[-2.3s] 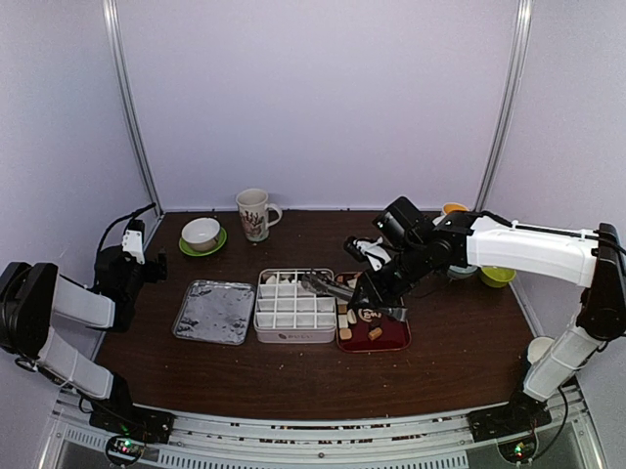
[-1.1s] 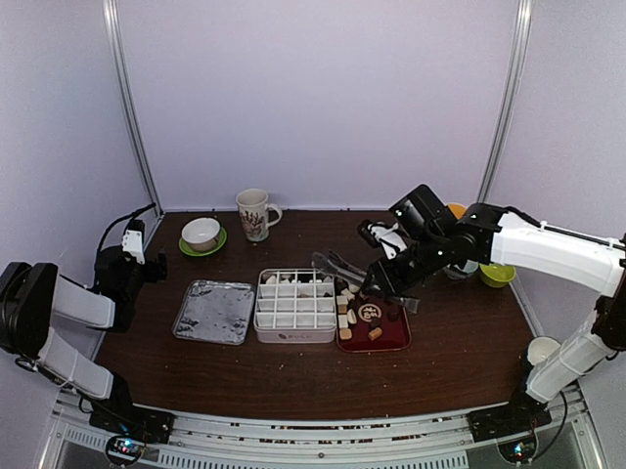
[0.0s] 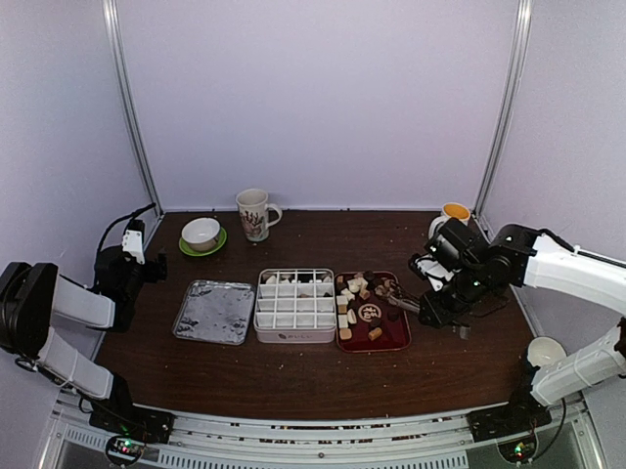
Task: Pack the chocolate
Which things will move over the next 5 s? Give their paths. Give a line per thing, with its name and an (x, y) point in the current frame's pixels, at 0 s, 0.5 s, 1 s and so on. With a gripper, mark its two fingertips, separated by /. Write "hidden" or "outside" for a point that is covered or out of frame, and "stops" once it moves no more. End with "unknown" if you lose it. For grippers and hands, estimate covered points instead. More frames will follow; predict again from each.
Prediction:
metal tongs: (422, 311) (425, 323) (424, 327) (422, 327) (415, 321) (403, 312) (373, 292) (344, 296) (328, 296) stops
dark chocolate piece: (392, 316) (392, 316) (392, 316) (387, 313) (375, 307) (360, 298) (329, 275) (300, 281) (284, 283) (284, 289) (285, 294)
robot's right gripper: (421, 320)/(434, 313) (425, 332)/(438, 326) (425, 337)/(437, 331) (422, 334)/(432, 330) (417, 329)/(425, 325) (408, 323)/(416, 319) (375, 300)/(382, 298) (344, 304)/(351, 301) (327, 306)/(335, 303) (326, 306)/(337, 302) (326, 302)/(337, 298)

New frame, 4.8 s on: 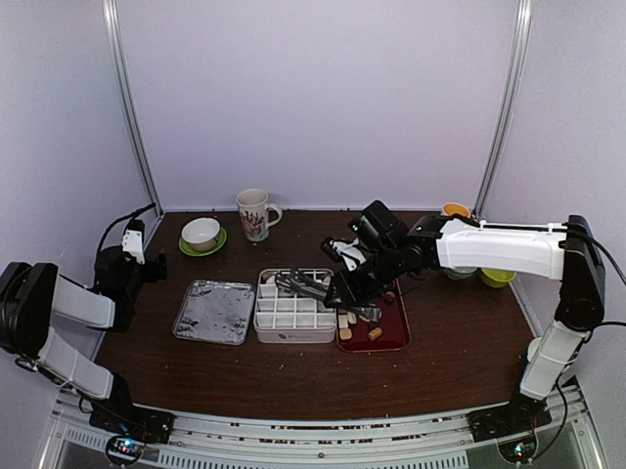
metal tongs: (325, 297) (332, 291) (387, 311) (417, 337) (418, 343) (415, 335) (413, 326) (387, 313) (354, 300) (323, 296) (308, 298)
caramel chocolate piece: (375, 333) (375, 333) (375, 333) (375, 333) (375, 333) (372, 325) (369, 313) (343, 300) (310, 287) (281, 281) (267, 283)
robot's right gripper: (326, 304)/(337, 300) (335, 299)/(346, 294) (393, 319)/(404, 312) (422, 350)/(435, 340) (419, 352)/(432, 343) (417, 349)/(427, 343) (416, 334)/(426, 327) (402, 319)/(411, 313) (356, 302)/(365, 298) (324, 298)/(332, 295) (308, 306)/(317, 303)

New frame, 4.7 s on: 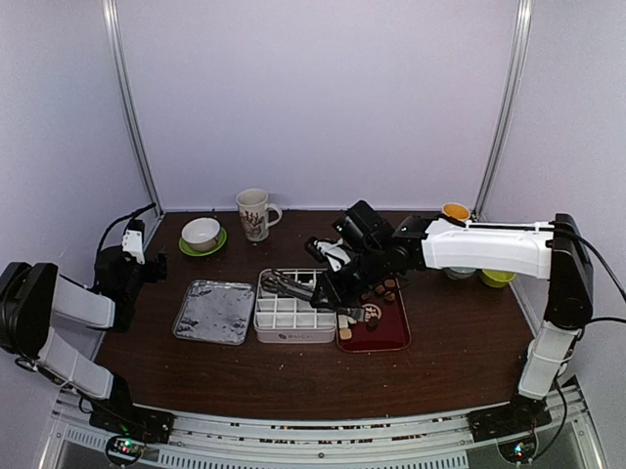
metal tongs: (310, 297) (306, 299) (309, 297) (339, 294) (386, 303) (410, 325) (413, 331) (411, 331) (406, 319) (391, 306) (376, 302)
caramel chocolate piece: (269, 282) (266, 284) (267, 294) stops
round dark chocolate piece: (374, 323) (374, 323) (374, 323) (374, 323) (374, 323) (374, 323) (372, 322) (371, 317) (364, 304) (346, 292) (329, 288)
robot's right gripper: (312, 305)/(320, 301) (307, 308)/(317, 304) (307, 307)/(319, 303) (340, 294)/(352, 287) (400, 315)/(412, 305) (418, 337)/(431, 327) (414, 341)/(428, 332) (412, 340)/(422, 333) (410, 330)/(419, 324) (390, 309)/(398, 305) (377, 310)/(386, 306)

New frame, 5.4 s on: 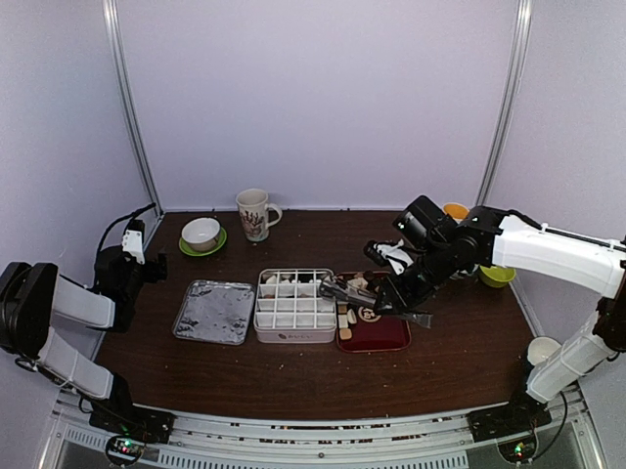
metal tongs: (373, 303) (370, 305) (367, 306) (371, 299) (401, 304) (420, 323) (410, 327) (399, 329) (403, 323) (413, 320) (406, 320)
round dark chocolate piece: (327, 288) (324, 292) (326, 307) (328, 311) stops
white chocolate piece: (351, 317) (351, 317) (351, 317) (351, 317) (351, 317) (351, 317) (351, 317) (353, 316) (360, 312) (370, 308) (371, 309)
robot's right gripper: (376, 311)/(384, 307) (371, 314)/(380, 310) (368, 315)/(380, 309) (371, 310)/(383, 304) (402, 312)/(414, 303) (423, 333)/(433, 325) (410, 338)/(421, 329) (398, 339)/(408, 331) (405, 331)/(415, 323) (418, 328)/(430, 320) (406, 326)/(419, 318)

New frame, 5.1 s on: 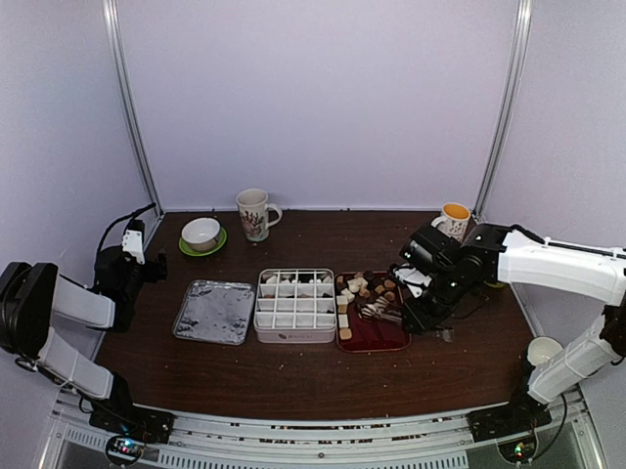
metal tongs: (405, 320) (402, 322) (404, 319) (399, 313) (365, 302) (349, 311) (349, 303) (349, 295) (381, 291) (399, 303) (397, 310)
white chocolate piece: (371, 309) (371, 309) (370, 305) (357, 297) (318, 286) (304, 297) (303, 303) (303, 311) stops
robot's right gripper: (405, 329)/(418, 320) (401, 331)/(415, 324) (407, 326)/(416, 321) (404, 323)/(410, 319) (366, 309)/(372, 306) (352, 320)/(358, 316) (345, 315)/(356, 309) (351, 306)/(362, 300) (382, 298)/(393, 291) (402, 312)/(413, 306) (398, 318)/(410, 312)

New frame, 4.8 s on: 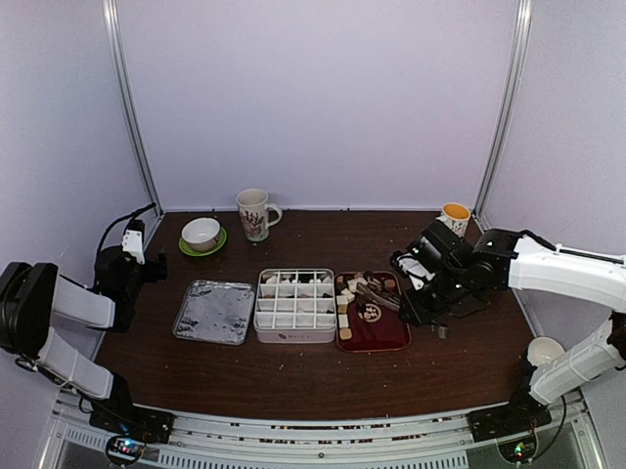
metal tongs: (398, 308) (395, 314) (390, 320) (392, 320) (389, 309) (386, 297) (374, 310) (354, 313) (340, 313) stops
tan chocolate piece: (364, 294) (364, 294) (363, 295) (360, 295) (352, 286) (344, 277) (327, 289) (306, 295) (291, 297) (288, 302) hidden
robot's right gripper: (401, 316)/(412, 311) (397, 322)/(410, 316) (392, 328)/(406, 322) (393, 327)/(404, 323) (395, 320)/(404, 316) (388, 308)/(396, 304) (378, 321)/(384, 317) (359, 325)/(365, 321) (340, 324)/(347, 320) (337, 325)/(346, 320) (336, 322)/(346, 316)

